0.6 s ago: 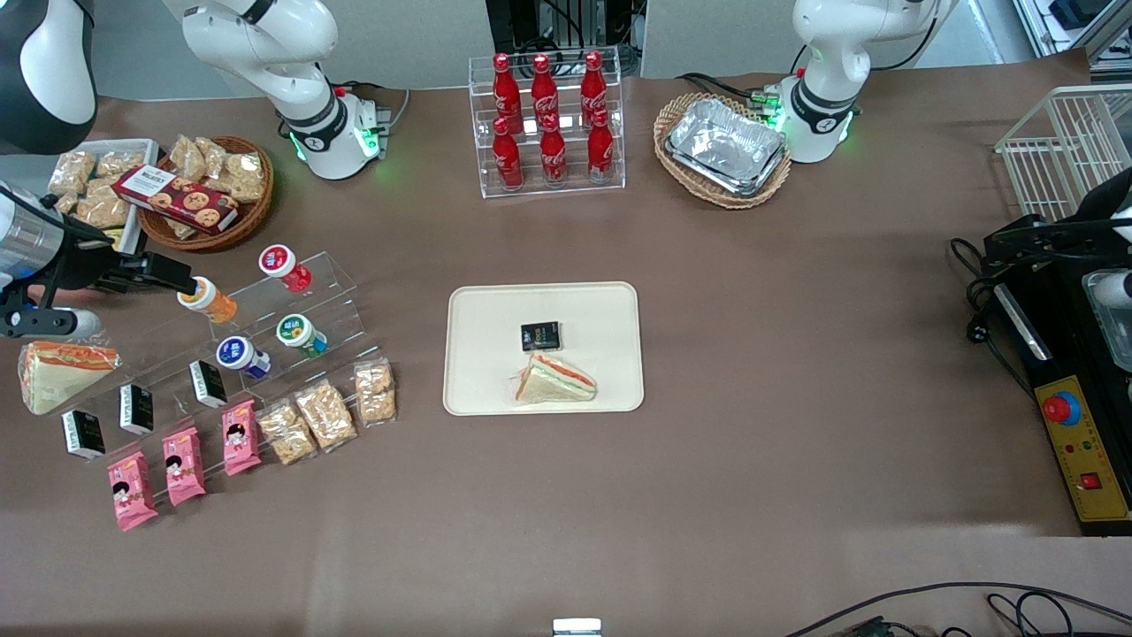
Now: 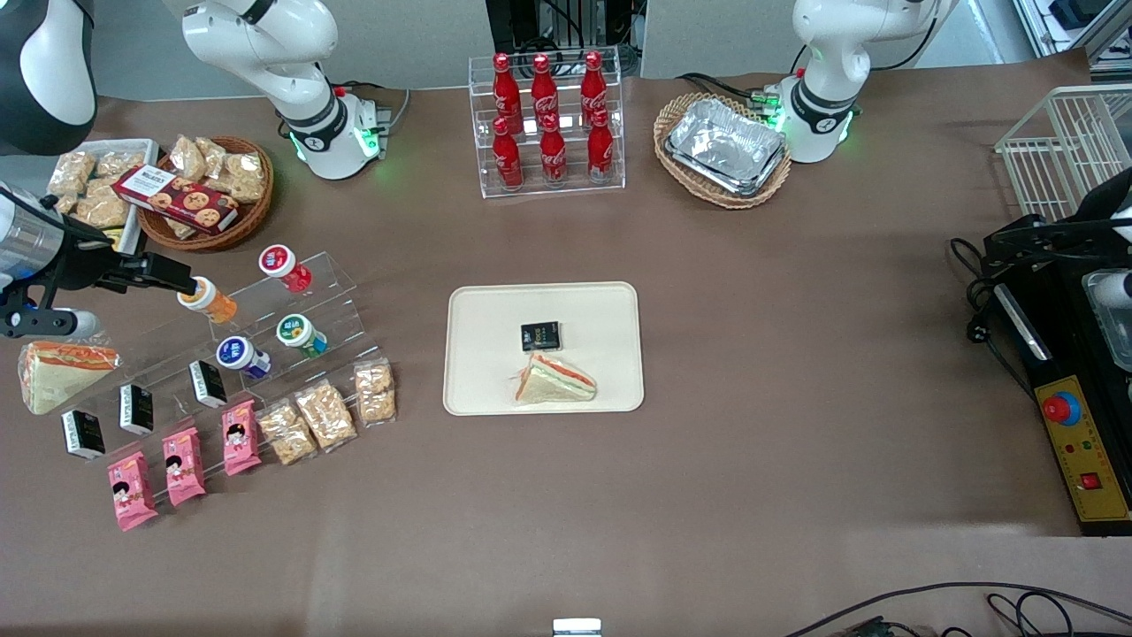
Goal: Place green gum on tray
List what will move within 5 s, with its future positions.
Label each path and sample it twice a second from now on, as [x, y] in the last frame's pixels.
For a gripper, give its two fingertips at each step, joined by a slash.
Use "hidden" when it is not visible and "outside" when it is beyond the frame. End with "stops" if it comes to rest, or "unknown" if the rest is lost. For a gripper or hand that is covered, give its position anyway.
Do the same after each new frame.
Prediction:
green gum bottle: [302, 334] [302, 334] [302, 334] [302, 334] [302, 334] [302, 334] [302, 334] [301, 334] [300, 334] [280, 330] [238, 317]
gripper: [131, 287]/[193, 289] [144, 291]/[205, 292] [169, 302]/[226, 303] [209, 315]/[263, 315] [249, 321]/[299, 319] [262, 323]/[311, 320] [269, 329]/[317, 326] [282, 335]/[318, 333] [285, 336]/[314, 334] [258, 330]/[290, 326] [205, 313]/[241, 308]

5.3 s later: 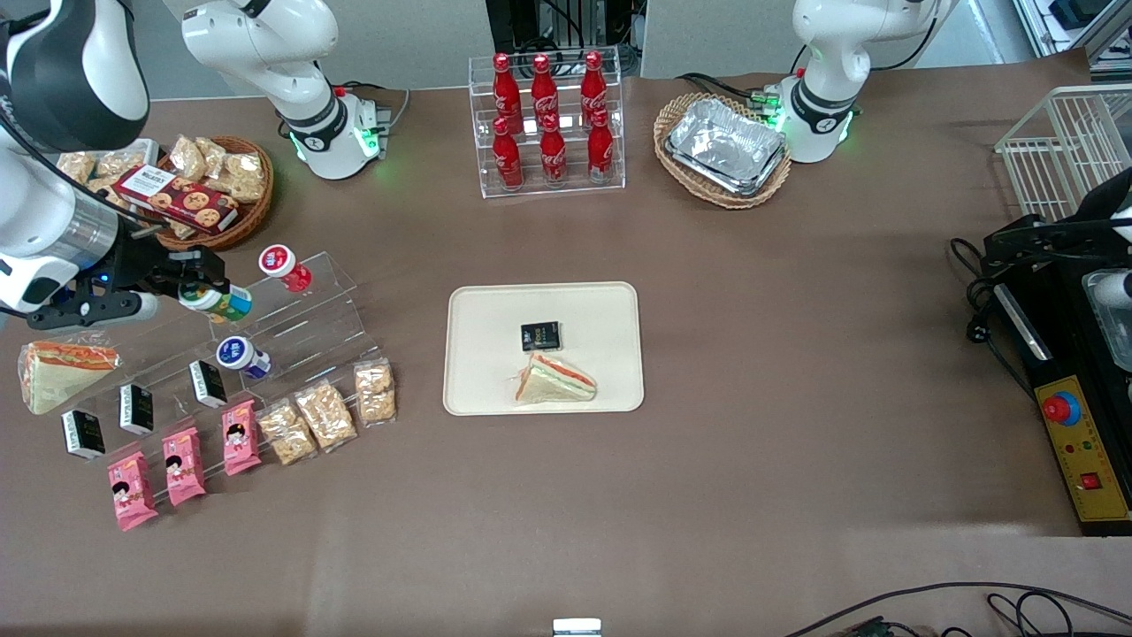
green gum bottle: [218, 299] [290, 285] [351, 289] [409, 300] [467, 311] stops
gripper: [191, 295]/[227, 288] [257, 279]/[293, 276] [366, 270]/[400, 272] [430, 276]/[461, 278] [454, 300]/[483, 301] [464, 307]/[492, 308] [453, 307]/[496, 309] [450, 310]/[495, 312] [393, 324]/[441, 324] [297, 320]/[348, 316] [181, 305]/[238, 301]

